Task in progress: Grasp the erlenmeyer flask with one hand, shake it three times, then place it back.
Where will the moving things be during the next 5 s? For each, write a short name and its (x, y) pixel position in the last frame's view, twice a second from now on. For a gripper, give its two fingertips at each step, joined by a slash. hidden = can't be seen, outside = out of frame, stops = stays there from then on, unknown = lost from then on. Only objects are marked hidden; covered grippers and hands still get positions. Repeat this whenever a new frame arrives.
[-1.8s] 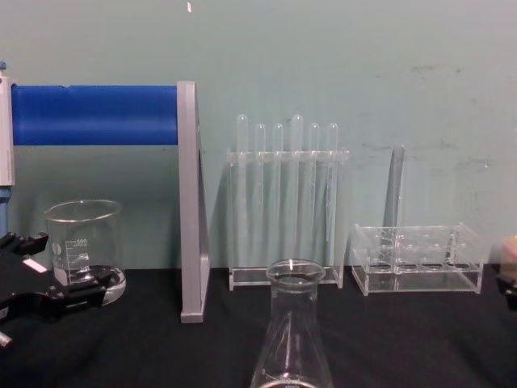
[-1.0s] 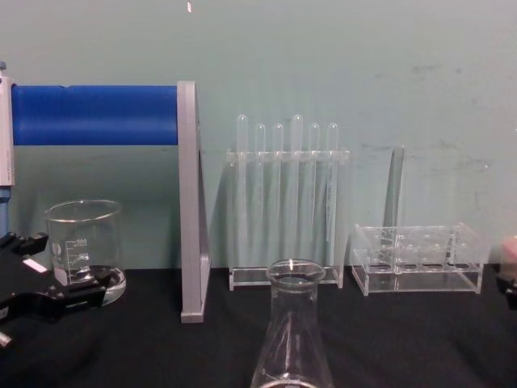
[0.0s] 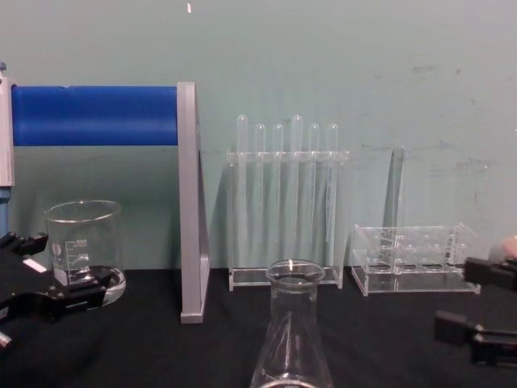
glass erlenmeyer flask: (292, 354) (292, 354) (292, 354) (292, 354) (292, 354) (292, 354) (292, 354) (292, 354) (292, 354) (292, 354) (297, 330)
robot's right gripper: (439, 319)/(469, 266) (365, 334)/(390, 275) (305, 330)/(333, 275) (282, 327)/(310, 275) (270, 327)/(299, 277) (261, 328)/(291, 278) (261, 327)/(292, 278) (261, 327)/(292, 278) (262, 323)/(289, 280) (269, 312)/(283, 289) (269, 312)/(283, 290)

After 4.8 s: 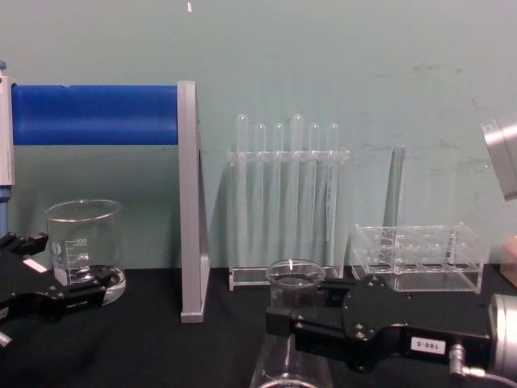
glass erlenmeyer flask: (292, 354) (303, 294) (313, 234) (338, 218) (367, 213) (315, 232) (244, 257) (316, 226) (453, 209) (456, 212) (354, 221)
robot's right gripper: (269, 312)/(283, 290) (274, 270)/(289, 253) (297, 165)/(318, 158) (338, 141)/(364, 136) (360, 146)/(387, 141) (307, 162)/(333, 155) (225, 185)/(250, 173) (303, 160)/(328, 152) (442, 147)/(470, 141) (465, 148)/(494, 142) (336, 157)/(362, 149)

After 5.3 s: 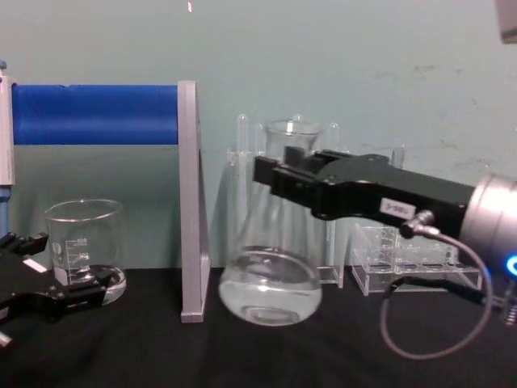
glass erlenmeyer flask: (276, 230) (340, 221) (404, 212) (469, 203) (336, 219) (278, 226) (380, 207) (442, 206) (364, 227) (345, 232) (326, 237)
robot's right gripper: (261, 163)/(287, 154) (300, 149)/(325, 142) (458, 138)/(487, 133) (461, 141)/(490, 136) (323, 154)/(348, 146) (261, 158)/(286, 149) (372, 143)/(398, 137) (433, 144)/(460, 139) (352, 164)/(377, 156) (304, 173)/(328, 164) (299, 174)/(323, 165)

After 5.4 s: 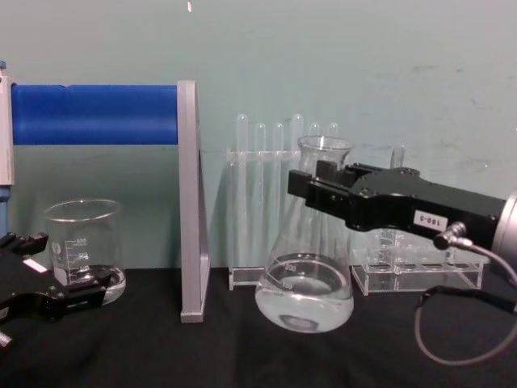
glass erlenmeyer flask: (310, 241) (306, 254) (301, 284) (301, 305) (298, 322) (295, 331) (294, 335) (294, 340) (295, 344) stops
robot's right gripper: (295, 177)/(318, 168) (289, 190)/(312, 179) (282, 221)/(303, 208) (281, 247)/(302, 232) (277, 266)/(297, 250) (272, 277)/(291, 260) (271, 280)/(290, 263) (269, 289)/(288, 271) (271, 293)/(290, 276) stops

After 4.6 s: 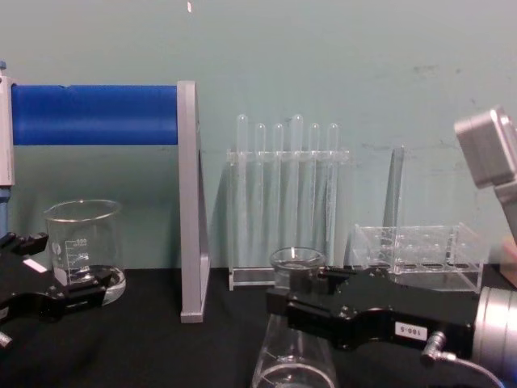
robot's right gripper: (271, 294)/(291, 277) (269, 296)/(292, 275) (260, 306)/(303, 268) (260, 306)/(303, 268) (267, 313)/(309, 273) (321, 328)/(359, 284) (378, 262)/(430, 237) (387, 268)/(447, 255) (385, 285)/(443, 272) stops

